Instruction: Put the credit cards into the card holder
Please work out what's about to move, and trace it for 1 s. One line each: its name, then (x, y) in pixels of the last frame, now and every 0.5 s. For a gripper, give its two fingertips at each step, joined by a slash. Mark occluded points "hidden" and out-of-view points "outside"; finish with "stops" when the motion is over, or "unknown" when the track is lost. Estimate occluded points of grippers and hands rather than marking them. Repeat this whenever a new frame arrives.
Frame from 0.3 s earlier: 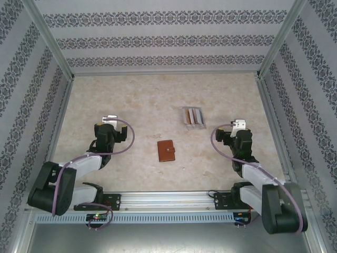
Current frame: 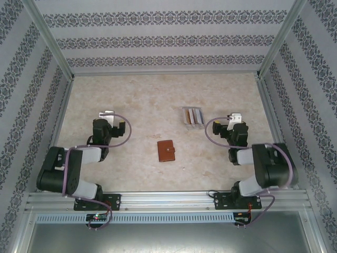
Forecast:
robot's right gripper: (218, 121)/(236, 121) (221, 114)/(239, 116) (222, 114)/(240, 116)

